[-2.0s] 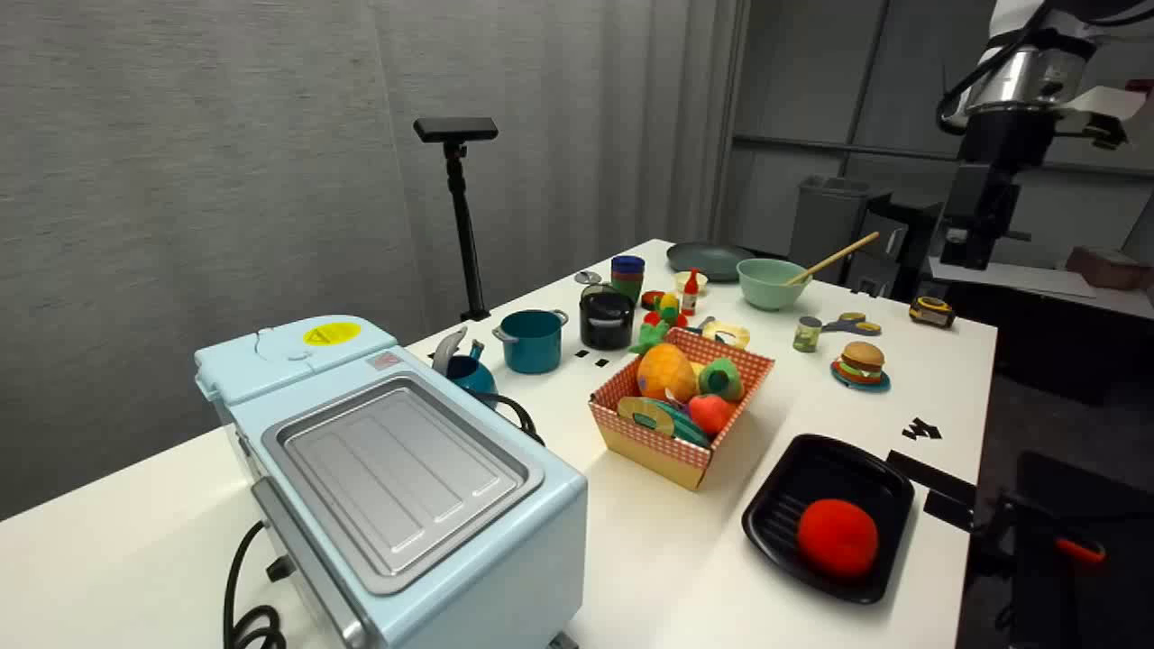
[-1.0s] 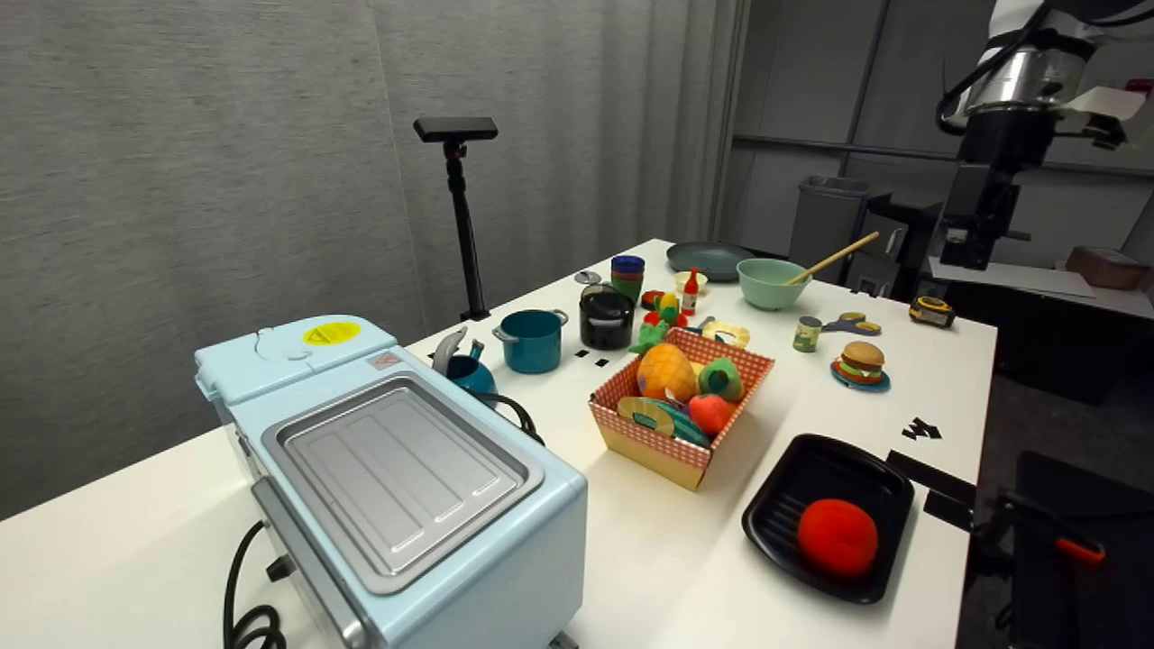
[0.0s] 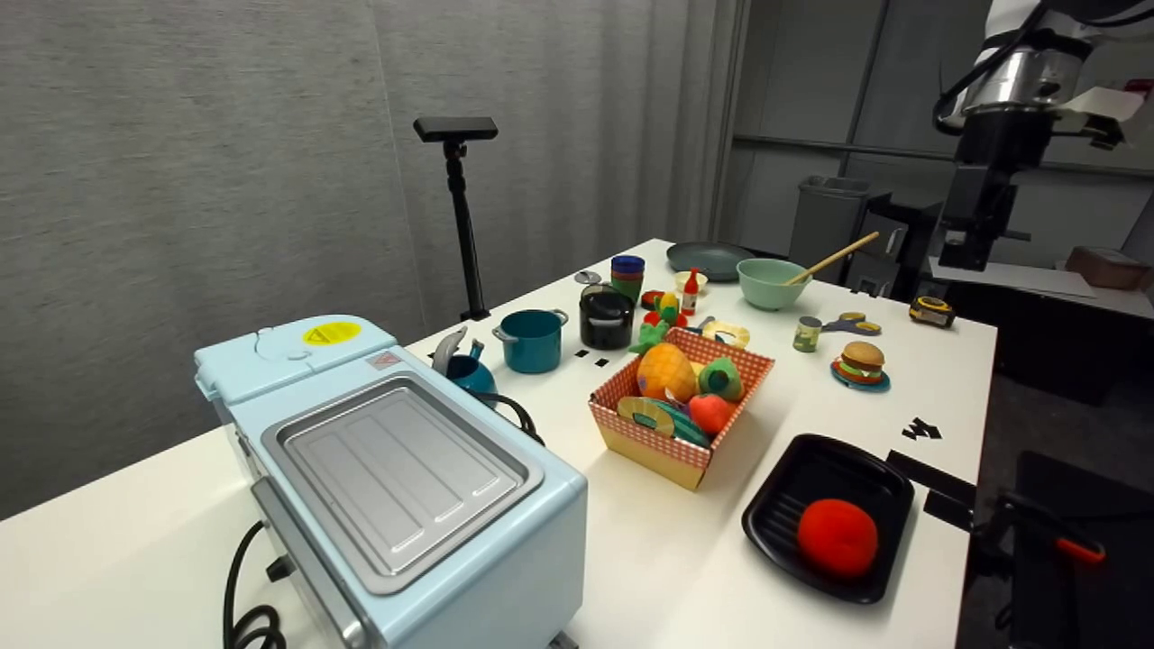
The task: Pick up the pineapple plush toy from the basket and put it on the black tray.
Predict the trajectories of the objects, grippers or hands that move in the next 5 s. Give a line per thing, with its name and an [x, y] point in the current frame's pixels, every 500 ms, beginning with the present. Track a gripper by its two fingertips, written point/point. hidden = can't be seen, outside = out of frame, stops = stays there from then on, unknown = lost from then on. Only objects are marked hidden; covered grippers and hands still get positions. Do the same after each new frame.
gripper: [973, 271]/[952, 269] [966, 280]/[952, 289] [935, 288]/[933, 311] [931, 291]/[936, 317] [917, 294]/[919, 320] [839, 301]/[835, 330] [787, 299]/[776, 327] [757, 300]/[739, 327] [695, 319]/[664, 340] [693, 323]/[653, 337] [695, 349]/[655, 365]

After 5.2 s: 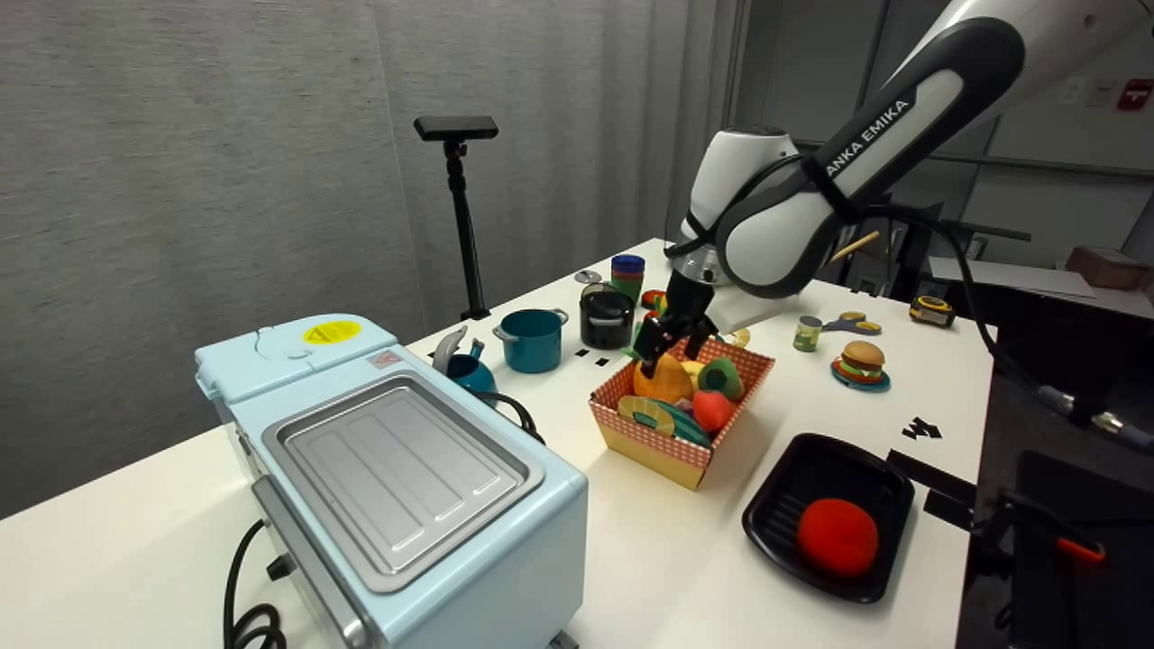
pineapple plush toy: [660, 371] [660, 373] [659, 369] [666, 351] [690, 322] [738, 309] [782, 318] [818, 337] [854, 356] [866, 393] [857, 433]
gripper: [687, 358]/[648, 374] [685, 373]/[647, 391] [669, 378]/[649, 388] [675, 361]/[667, 366] [697, 323]/[690, 328] [750, 310]/[744, 315] [800, 321]/[793, 326] [846, 341]/[840, 347] [875, 360]/[871, 365] [887, 401]/[884, 406] [859, 401]/[850, 416]

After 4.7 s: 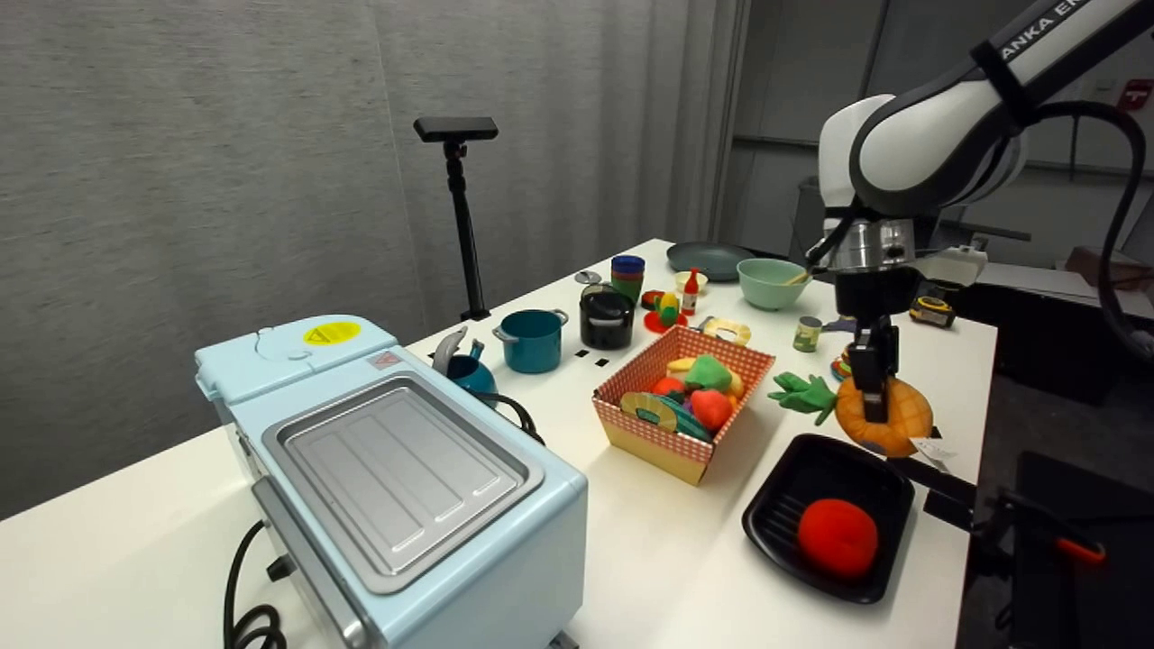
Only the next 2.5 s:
pineapple plush toy: [867, 413] [847, 450] [829, 483] stops
gripper: [884, 413]/[879, 420] [851, 393]/[841, 412] [855, 391]/[844, 412] [827, 346]/[819, 367] [780, 284]/[773, 306] [770, 251]/[763, 271]

